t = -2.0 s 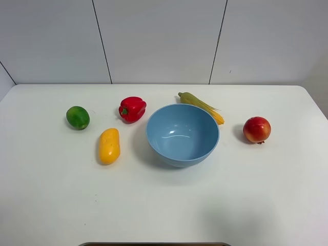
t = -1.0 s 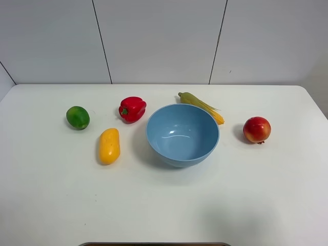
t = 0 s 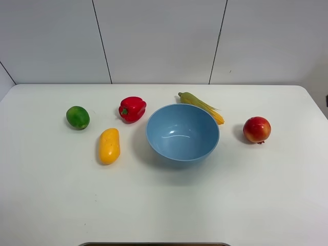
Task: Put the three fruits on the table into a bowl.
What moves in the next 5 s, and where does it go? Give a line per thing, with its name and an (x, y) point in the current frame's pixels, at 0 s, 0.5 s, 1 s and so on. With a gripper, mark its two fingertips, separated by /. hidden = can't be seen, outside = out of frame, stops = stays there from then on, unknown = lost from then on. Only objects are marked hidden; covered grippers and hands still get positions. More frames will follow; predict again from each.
red pomegranate: (257, 130) (257, 130) (257, 130) (257, 130) (257, 130) (257, 130) (257, 130) (257, 130) (260, 119) (259, 106) (222, 102)
right gripper: outside outside outside (245, 129)/(279, 127) (242, 136)/(273, 133) (242, 138)/(272, 134) (242, 139)/(270, 135) (242, 140)/(270, 136) (243, 130)/(272, 125) (241, 117)/(270, 112) (204, 116)/(233, 107)

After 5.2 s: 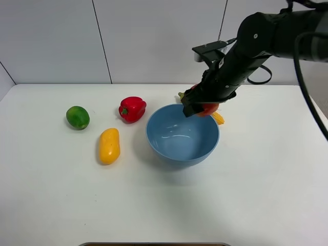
red pomegranate: (204, 100) (185, 125) (187, 133) (192, 136) (187, 140) (178, 143) (185, 143) (180, 143) (180, 143) (188, 143) (188, 143)
right gripper: (187, 116)/(215, 104) (172, 130)/(198, 118) (180, 121)/(210, 110) (202, 110)/(238, 97) (250, 98)/(295, 84) (291, 73)/(327, 64) outside outside outside outside outside

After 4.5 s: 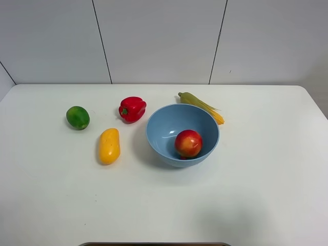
left gripper: outside outside outside outside (0, 84)/(41, 75) (29, 100)/(67, 90) (53, 114)/(88, 103) (60, 120)/(93, 110) (62, 123)/(94, 112) (62, 127)/(93, 117) (63, 129)/(93, 120)

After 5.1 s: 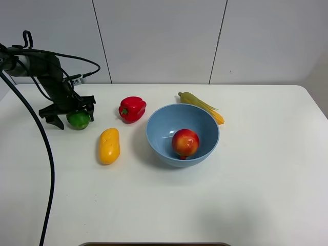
red pomegranate: (186, 142) (186, 142) (185, 142) (185, 142) (185, 142) (185, 142) (185, 142) (185, 142) (186, 146) (185, 150) (183, 150)
green lime: (78, 117) (77, 118) (70, 110) (57, 92) (64, 80) (104, 77) (142, 97) (162, 116) (170, 129) (175, 135) (175, 134)
left gripper: (64, 129)/(93, 121) (67, 128)/(91, 122) (62, 120)/(85, 114) (49, 103)/(75, 97) (56, 89)/(84, 87) (95, 83)/(124, 85) (132, 101)/(160, 106) (152, 116)/(179, 122) (152, 118)/(182, 125) (130, 114)/(164, 120) (92, 111)/(130, 116)

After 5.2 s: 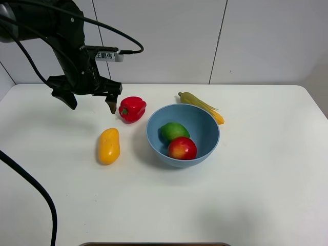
yellow mango: (109, 146) (109, 146) (109, 146) (109, 146) (109, 146) (109, 146) (108, 146) (108, 146) (104, 130) (106, 107) (135, 90)
left gripper: (74, 109)/(113, 113) (82, 132)/(120, 134) (89, 144)/(125, 144) (93, 150)/(128, 151) (94, 154)/(127, 155) (97, 153)/(123, 155) (98, 153)/(121, 155) (98, 153)/(120, 155) (93, 137)/(118, 140) (93, 114)/(121, 117) (121, 97)/(150, 101)

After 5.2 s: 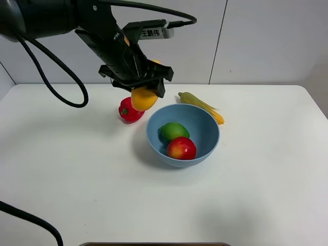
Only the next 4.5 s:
yellow mango: (148, 86) (164, 110) (166, 126) (163, 132) (160, 132) stops
left gripper: (133, 93)/(162, 97) (150, 114)/(177, 122) (153, 122)/(184, 129) (126, 112)/(162, 119) (80, 96)/(120, 102) (31, 86)/(78, 94) (0, 90)/(54, 99) outside outside outside

